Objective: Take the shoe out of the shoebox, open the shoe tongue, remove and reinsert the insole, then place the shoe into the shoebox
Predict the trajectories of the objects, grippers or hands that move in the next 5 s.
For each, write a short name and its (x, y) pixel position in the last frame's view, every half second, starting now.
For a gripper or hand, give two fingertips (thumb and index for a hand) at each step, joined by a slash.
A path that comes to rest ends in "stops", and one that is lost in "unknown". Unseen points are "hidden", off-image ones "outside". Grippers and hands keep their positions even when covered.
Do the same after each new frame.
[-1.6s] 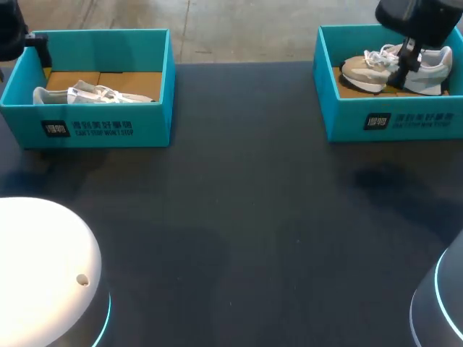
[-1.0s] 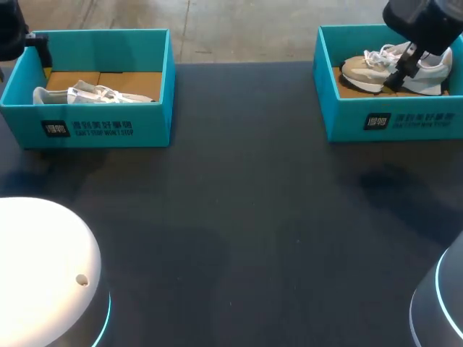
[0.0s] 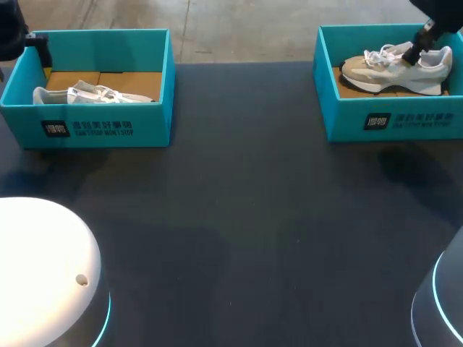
robot's right gripper: (407, 64)/(432, 39) (406, 37)/(442, 26) (404, 37)/(441, 28) (417, 36)/(456, 37) (422, 29)/(459, 32) (432, 33)/outside (432, 32)/outside (439, 39)/(460, 42) (442, 46)/(458, 48) (443, 53)/(457, 54) (440, 60)/(454, 61)

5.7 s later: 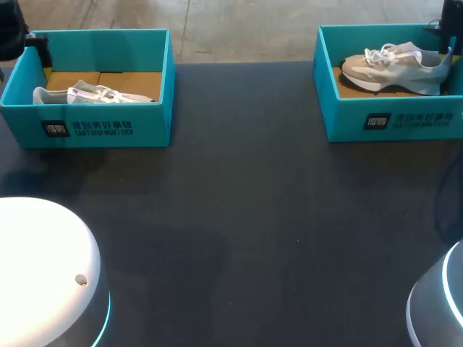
beige and white sneaker: (397, 69) (397, 66) (397, 51) (396, 40) (391, 32) (385, 24) (383, 23) (366, 27) (344, 39) (322, 59) (306, 78)
robot's right gripper: (447, 63)/(451, 63) (448, 57)/(452, 57) (451, 42)/(455, 42) (452, 27)/(455, 27) (447, 12)/(451, 11) (446, 3)/(450, 3) (446, 4)/(450, 3) (430, 6)/(434, 5) (407, 21)/(411, 20) (389, 43)/(393, 42) (370, 73)/(375, 72)

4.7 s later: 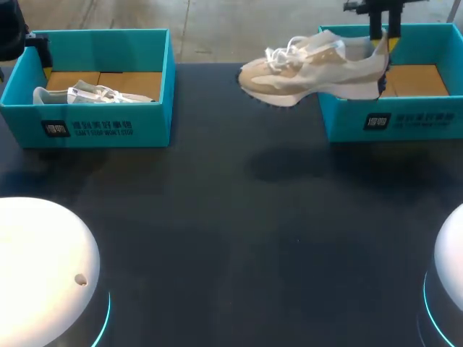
beige and white sneaker: (314, 69) (301, 85) (288, 100) (282, 108) (271, 131) (266, 154) (260, 177) (252, 196) (252, 199) (251, 203) (250, 205)
robot's right gripper: (380, 54)/(384, 54) (360, 81)/(365, 81) (356, 84)/(361, 84) (356, 84)/(361, 84) (341, 117)/(345, 117) (339, 136)/(343, 135) (332, 164)/(336, 164) (318, 180)/(322, 180) (315, 188)/(318, 188) (310, 194)/(314, 194) (298, 192)/(328, 193)

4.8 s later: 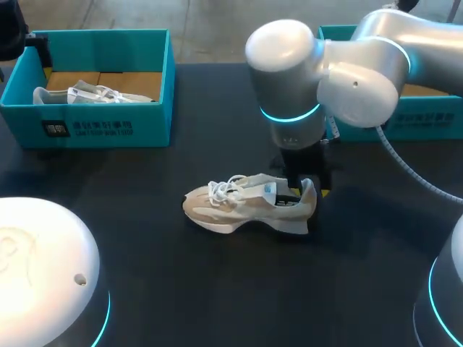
human hand on the left: outside outside outside outside (223, 21)/(216, 27) (245, 38)/(240, 47) (246, 34)/(240, 44) (226, 17)/(219, 28) (214, 6)/(207, 17) (223, 9)/(217, 21) (209, 20)/(205, 32)
human hand on the right: outside outside outside outside (294, 1)/(289, 8) (291, 4)/(290, 9) outside outside (299, 3)/(303, 8) (293, 1)/(296, 4) (290, 6)/(293, 10)
robot's right gripper: (303, 193)/(321, 194) (289, 181)/(330, 179) (301, 164)/(342, 150) (305, 163)/(347, 150) (306, 163)/(347, 150) (324, 168)/(361, 150) (359, 168)/(394, 149) (369, 168)/(404, 150) (370, 169)/(405, 151) (377, 173)/(408, 153) (402, 172)/(428, 147)

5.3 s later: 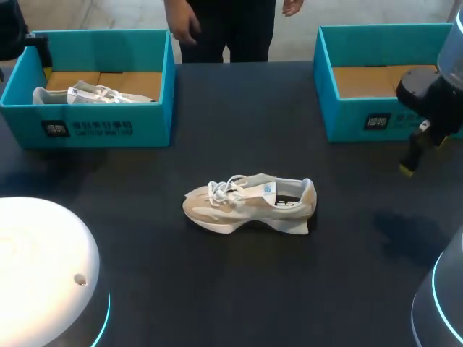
human hand on the left: (199, 31)/(195, 44) (178, 39)/(172, 50) (171, 40)/(164, 51) stops
human hand on the right: (284, 11)/(286, 16) (266, 10)/(266, 15) (262, 12)/(262, 18) (262, 14)/(263, 20) stops
robot's right gripper: (406, 172)/(432, 146) (409, 171)/(430, 142) (439, 175)/(443, 141) (441, 178)/(436, 142) (438, 185)/(430, 149) (429, 188)/(421, 153) (429, 188)/(421, 153) (408, 193)/(403, 159) (380, 203)/(377, 170) (367, 212)/(363, 179) (364, 215)/(361, 182)

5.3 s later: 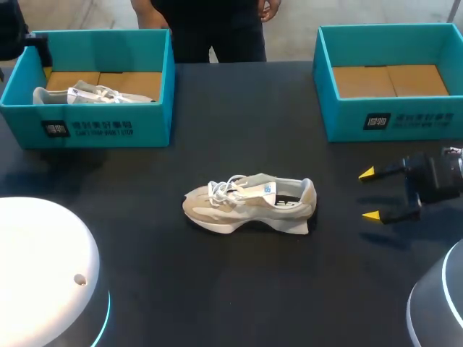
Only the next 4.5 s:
human hand on the left: (171, 39)/(163, 51) (171, 39)/(163, 51) (171, 39)/(163, 51) (170, 39)/(163, 51) (169, 39)/(161, 51) (169, 39)/(162, 51) (170, 39)/(163, 51) (172, 39)/(166, 51) (179, 37)/(174, 50) (185, 36)/(182, 49)
human hand on the right: (260, 14)/(261, 22) (260, 14)/(261, 22) (260, 14)/(261, 22) (259, 14)/(260, 21) (258, 14)/(260, 20) (259, 13)/(260, 20) (259, 13)/(261, 20) (262, 13)/(263, 21) (268, 13)/(269, 20) (274, 12)/(275, 19)
robot's right gripper: (364, 215)/(361, 182) (347, 213)/(345, 181) (324, 217)/(322, 186) (304, 220)/(303, 189) (293, 222)/(293, 192) (291, 225)/(290, 195) (293, 223)/(291, 196) (298, 222)/(295, 195) stops

